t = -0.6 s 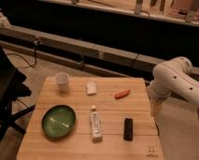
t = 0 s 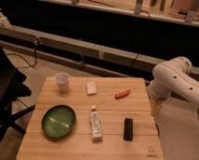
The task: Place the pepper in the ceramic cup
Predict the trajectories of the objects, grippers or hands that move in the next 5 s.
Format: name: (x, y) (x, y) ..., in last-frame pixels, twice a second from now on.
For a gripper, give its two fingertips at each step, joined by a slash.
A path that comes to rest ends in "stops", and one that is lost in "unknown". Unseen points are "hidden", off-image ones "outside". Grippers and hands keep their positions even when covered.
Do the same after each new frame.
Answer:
robot's right gripper: (153, 115)/(147, 93) (153, 115)/(147, 93) (153, 115)/(147, 93) (152, 111)/(145, 89) (151, 110)/(143, 88) (149, 108)/(141, 87) (147, 106)/(138, 86) (144, 105)/(135, 85) (142, 103)/(132, 84) (141, 101)/(130, 83) (139, 100)/(128, 83)

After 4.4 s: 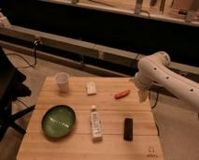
robot's right gripper: (141, 102)/(131, 83) (139, 100)/(129, 83) (138, 99)/(127, 82) (137, 99)/(126, 83) (136, 99)/(126, 83) (136, 98)/(125, 83) (136, 99)/(125, 84) (136, 99)/(124, 85) (135, 99)/(124, 86) stops

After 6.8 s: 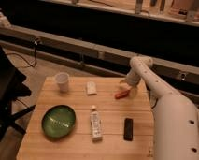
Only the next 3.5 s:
red pepper: (122, 94) (122, 94) (121, 93) (120, 91) (118, 89) (117, 87) (116, 85) (115, 84)
robot's right gripper: (132, 98)/(121, 85) (132, 99)/(120, 87) (131, 100)/(119, 88) (129, 99)/(121, 91) (124, 95)/(124, 94) (124, 91)/(123, 90) (121, 87)/(120, 86) (117, 85)/(116, 84)

